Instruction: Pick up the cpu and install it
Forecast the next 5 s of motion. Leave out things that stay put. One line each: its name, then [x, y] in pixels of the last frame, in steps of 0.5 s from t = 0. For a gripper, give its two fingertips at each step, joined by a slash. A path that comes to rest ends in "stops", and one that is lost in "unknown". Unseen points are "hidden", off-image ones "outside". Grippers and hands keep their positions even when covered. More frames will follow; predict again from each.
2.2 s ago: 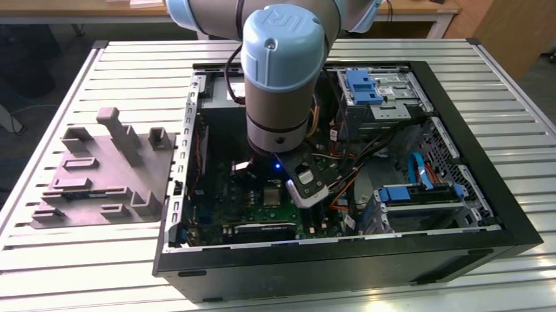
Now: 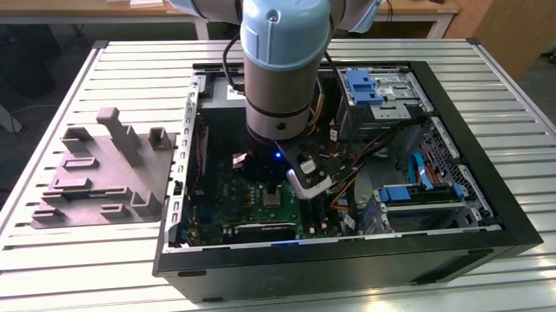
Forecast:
gripper: [275, 191]/[274, 191] [275, 191]/[274, 191] [275, 191]/[274, 191] [275, 191]/[274, 191] [275, 189]/[274, 189] [275, 184]/[274, 184] [275, 179]/[274, 179] stops

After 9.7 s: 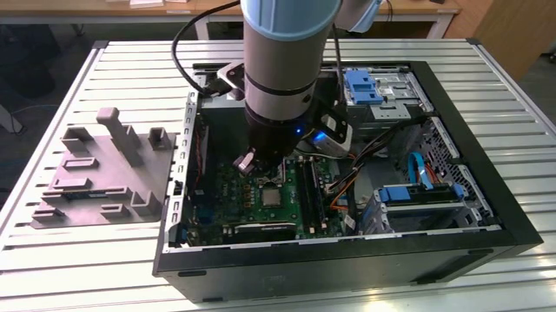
gripper: [272, 176]/[272, 177] [274, 175]/[274, 176] [279, 172]/[279, 173] [285, 170]/[285, 170] [285, 171]/[284, 171] [284, 172]/[284, 172] [289, 171]/[288, 171] [292, 168]/[292, 168] [291, 168]/[291, 168] [291, 162]/[291, 162] [292, 160]/[292, 160]

